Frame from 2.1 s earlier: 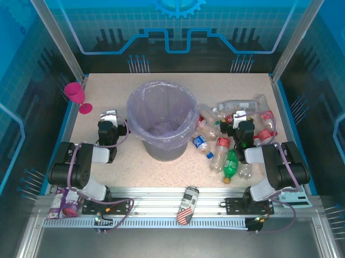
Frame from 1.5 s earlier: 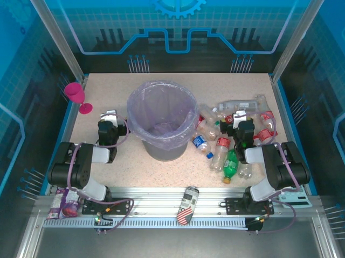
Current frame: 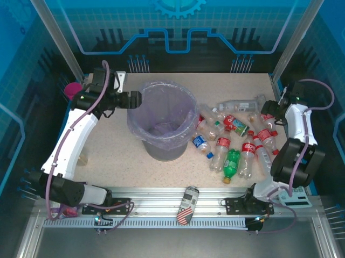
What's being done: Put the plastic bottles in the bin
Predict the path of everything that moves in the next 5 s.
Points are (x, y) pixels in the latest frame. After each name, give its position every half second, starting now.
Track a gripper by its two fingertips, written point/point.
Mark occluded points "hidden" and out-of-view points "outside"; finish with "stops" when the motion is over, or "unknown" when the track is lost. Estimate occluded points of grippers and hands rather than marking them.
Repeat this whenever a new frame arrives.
clear bottle with red label: (266, 114) (266, 114) (265, 114) (265, 113) (265, 112) (266, 109) (264, 78) (182, 75) (164, 99) (160, 112) (159, 130)
robot's left gripper: (119, 98)/(138, 99) (127, 106)/(140, 107) (130, 107)/(141, 107) (131, 105)/(142, 105) (131, 103)/(142, 103) (132, 102)/(142, 103) (132, 102)/(142, 103) (133, 101)/(143, 101) (133, 99)/(143, 99) stops
robot's right gripper: (265, 112)/(281, 118) (263, 108)/(275, 112) (261, 111)/(271, 115) (258, 110)/(270, 114) (258, 110)/(269, 114) (261, 107)/(271, 110) (260, 78)/(271, 82) (185, 81)/(194, 78) (162, 106)/(169, 102) (160, 113)/(168, 106) (159, 111)/(170, 101)

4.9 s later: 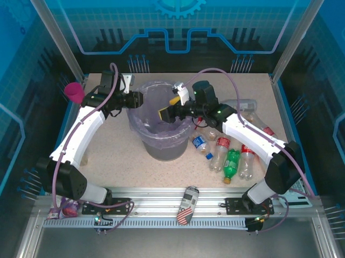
clear bottle with red label: (265, 131) (265, 131) (264, 131) (264, 132) (264, 132) (263, 131) (267, 113) (226, 77) (174, 89) (166, 111) (168, 117)
robot's right gripper: (160, 112)/(170, 104) (173, 96)/(187, 84) (256, 108)/(277, 109) (256, 118)/(273, 119) (247, 121)/(262, 122) (250, 121)/(262, 121) (260, 102)/(272, 102) (223, 59)/(232, 57) (161, 75)/(167, 70) (155, 106)/(161, 102) (155, 116)/(163, 110)

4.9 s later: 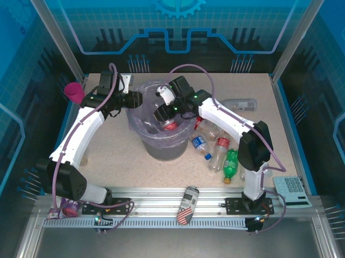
clear Coca-Cola bottle: (247, 157) (247, 157) (247, 157) (247, 157) (247, 157) (247, 157) (246, 156) (248, 148) (249, 134) (220, 89) (175, 82)
robot's right gripper: (156, 116)/(163, 111) (154, 120)/(165, 110) (153, 109)/(166, 96) (195, 84)/(214, 75) (242, 133)/(259, 135) (240, 141)/(255, 143) (238, 143)/(252, 145) (239, 142)/(250, 143) (244, 119)/(254, 122) (220, 69)/(229, 69) (165, 67)/(172, 64)

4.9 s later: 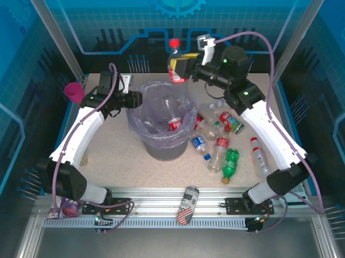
clear Coca-Cola bottle: (179, 75) (158, 113) (160, 125) (160, 133) stops
robot's right gripper: (173, 62)/(181, 58) (149, 104)/(156, 101) (150, 118)/(159, 113) (150, 124)/(161, 118) (152, 115)/(164, 104) (206, 106)/(225, 100) (250, 140)/(269, 142) (248, 141)/(264, 145) (248, 142)/(259, 145) (250, 142)/(258, 143) (254, 135)/(259, 136)

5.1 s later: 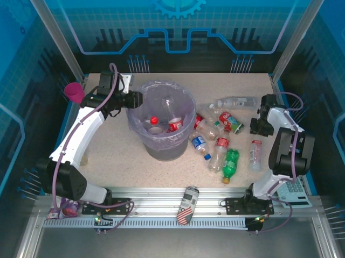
clear Coca-Cola bottle: (159, 133) (159, 133) (159, 133) (159, 133) (159, 133) (158, 134) (153, 132) stops
red-capped bottle with white label: (256, 152) (258, 132) (233, 113) (194, 95) (163, 101) (161, 118) (161, 130) (160, 136) stops
robot's right gripper: (254, 133)/(260, 134) (258, 107)/(264, 109) (234, 86)/(240, 86) (191, 64)/(197, 61) (151, 80)/(156, 77) (150, 101)/(154, 98) (153, 118)/(156, 114) (150, 125)/(156, 119) (146, 126)/(157, 116) (148, 111)/(162, 97) (203, 94)/(222, 90)

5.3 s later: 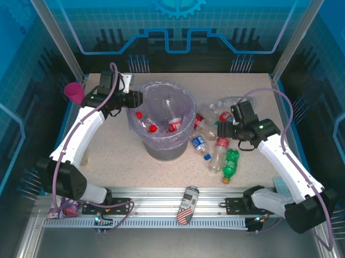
green bottle with yellow cap: (230, 166) (230, 166) (232, 166) (235, 165) (237, 148) (231, 111) (190, 94) (168, 105) (167, 118) (167, 121) (167, 124)
robot's right gripper: (222, 130)/(239, 131) (228, 157)/(242, 160) (226, 161)/(242, 165) (230, 160)/(241, 164) (235, 140)/(246, 142) (229, 105)/(240, 105) (176, 87)/(186, 81) (162, 107)/(170, 101) (160, 125)/(168, 120) (159, 129)/(170, 122) (156, 126)/(169, 118)

